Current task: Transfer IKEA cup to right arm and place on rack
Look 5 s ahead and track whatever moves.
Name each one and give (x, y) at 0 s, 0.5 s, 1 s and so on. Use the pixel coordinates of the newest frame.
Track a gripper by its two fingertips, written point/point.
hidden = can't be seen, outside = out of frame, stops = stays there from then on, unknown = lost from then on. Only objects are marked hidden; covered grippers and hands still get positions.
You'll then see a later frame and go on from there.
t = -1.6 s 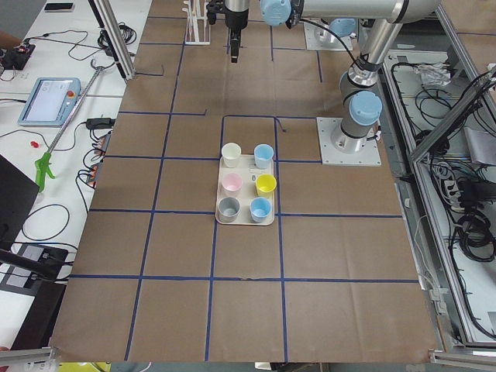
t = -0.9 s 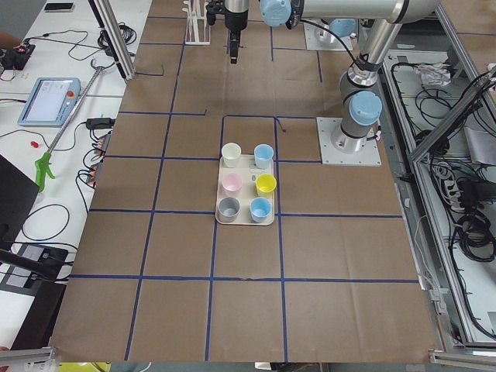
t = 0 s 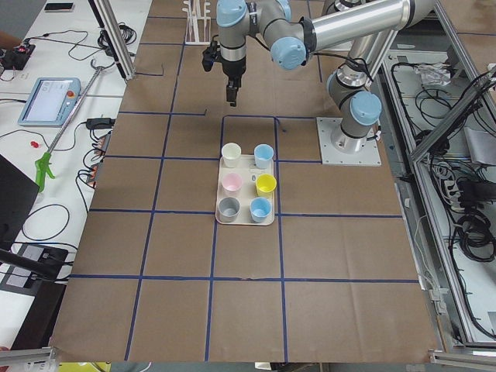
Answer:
cream white cup: (231, 155) (231, 155) (231, 155) (231, 155) (231, 155) (231, 155) (231, 151) (230, 144) (221, 125) (212, 103) (202, 82)
robot's left gripper: (234, 106)/(238, 88) (234, 125)/(238, 107) (235, 140)/(238, 124) (236, 151)/(238, 134) (237, 156)/(238, 139) (235, 156)/(236, 143) (236, 149)/(236, 148) (232, 138)/(232, 137) (223, 116)/(223, 115) (211, 102)/(211, 101) (196, 86)/(196, 86)

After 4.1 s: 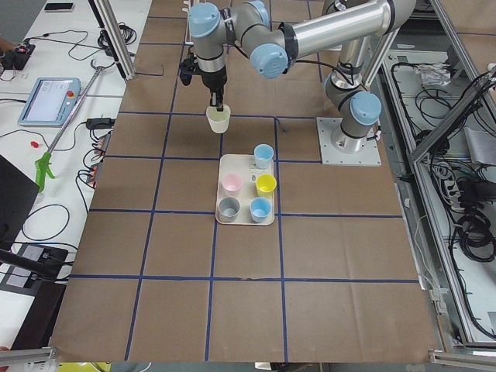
cream white cup: (219, 119) (209, 97) (199, 76) (192, 56) (200, 47) (208, 39) (213, 36) stops
robot's left gripper: (221, 110)/(221, 110) (206, 99)/(206, 98) (194, 78)/(195, 78) (198, 50)/(199, 50) (213, 38)/(213, 37) (215, 34)/(215, 33) (222, 30)/(222, 29) stops
robot's right gripper: outside outside outside outside outside/(231, 1) outside/(235, 3) outside/(235, 6) outside/(228, 8) (217, 2)/(225, 17) (215, 10)/(223, 26) (214, 20)/(223, 36)

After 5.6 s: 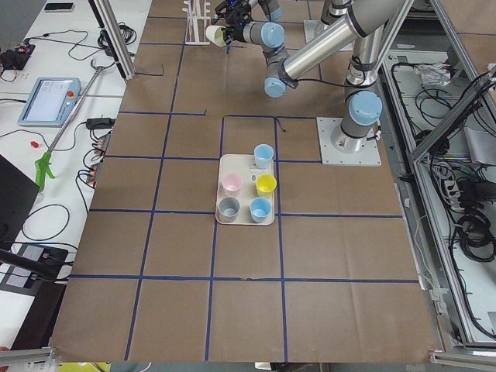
cream white cup: (216, 35) (216, 35) (216, 35) (216, 35) (216, 35) (216, 35) (216, 35) (216, 34) (214, 32) (206, 22) (195, 9)
robot's left gripper: (223, 30)/(223, 30) (223, 30)/(223, 30) (223, 30)/(223, 29) (223, 30)/(224, 29) (223, 30)/(224, 29) (223, 30)/(223, 29) (223, 30)/(223, 29) (221, 30)/(223, 27) (218, 35)/(229, 21) (221, 46)/(231, 29) (220, 58)/(226, 39)
robot's right gripper: (213, 26)/(224, 41) (209, 22)/(219, 38) (209, 24)/(220, 39) (208, 26)/(219, 42) (207, 28)/(218, 43) (207, 29)/(218, 43) (208, 32)/(216, 42) (208, 32)/(216, 42) (207, 29)/(215, 40) (198, 17)/(205, 29) (187, 1)/(192, 9)

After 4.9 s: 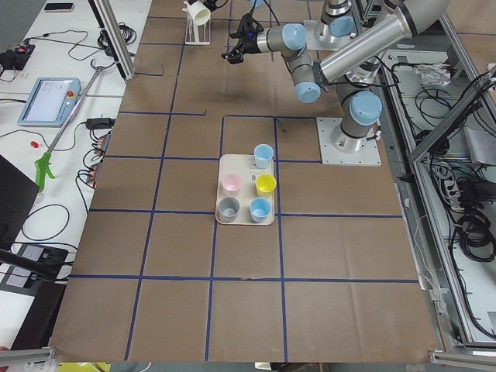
cream white cup: (198, 13) hidden hidden hidden hidden (181, 0) (181, 1) (183, 3) (184, 7) (186, 16) (187, 17)
robot's left gripper: (222, 56)/(230, 38) (214, 57)/(217, 36) (225, 63)/(225, 44) (239, 61)/(238, 44) (241, 59)/(240, 43) (243, 61)/(242, 45) (251, 76)/(251, 61) (257, 112)/(258, 94) (262, 135)/(261, 116) (262, 137)/(261, 118) (262, 146)/(261, 128)
robot's right gripper: (190, 6)/(196, 16) outside outside outside outside outside outside outside (177, 1)/outside outside outside

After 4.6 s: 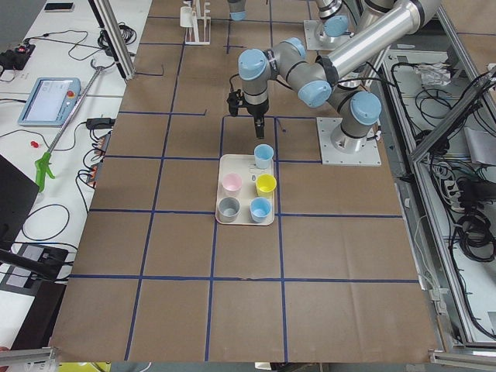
light blue cup: (263, 156) (263, 156) (263, 156) (263, 156) (261, 156) (260, 156) (247, 143) (227, 120) (206, 106) (185, 94) (180, 77)
robot's left gripper: (261, 138)/(260, 119) (262, 147)/(261, 130) (261, 153)/(261, 136) (263, 156)/(262, 139) (263, 155)/(263, 144) (262, 151)/(262, 150) (251, 137)/(251, 136) (231, 111)/(231, 111) (206, 100)/(206, 99) (185, 91)/(185, 91) (185, 71)/(186, 70)
robot's right gripper: outside outside outside outside (190, 2)/(186, 2) (191, 1)/(191, 11) (191, 4)/(195, 19) (192, 7)/(197, 23) stops

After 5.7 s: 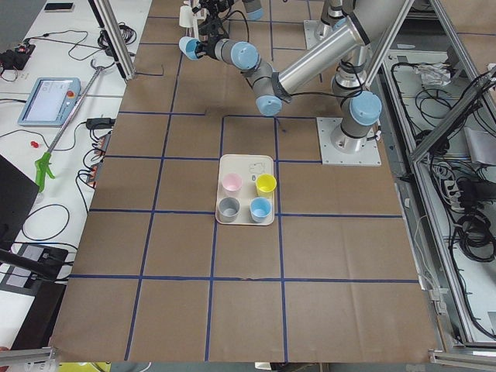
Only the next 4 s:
light blue cup: (190, 48) (190, 44) (191, 40) (192, 38) stops
robot's left gripper: (199, 44)/(199, 44) (198, 38)/(198, 38) (197, 36)/(197, 36) (201, 33)/(201, 33) stops
robot's right gripper: (194, 14)/(200, 29) (194, 15)/(203, 32) (194, 15)/(203, 32) (188, 15)/(197, 33) (187, 16)/(196, 34) (189, 22)/(198, 40) (187, 23)/(196, 41) (187, 26)/(197, 44) (187, 28)/(196, 45)

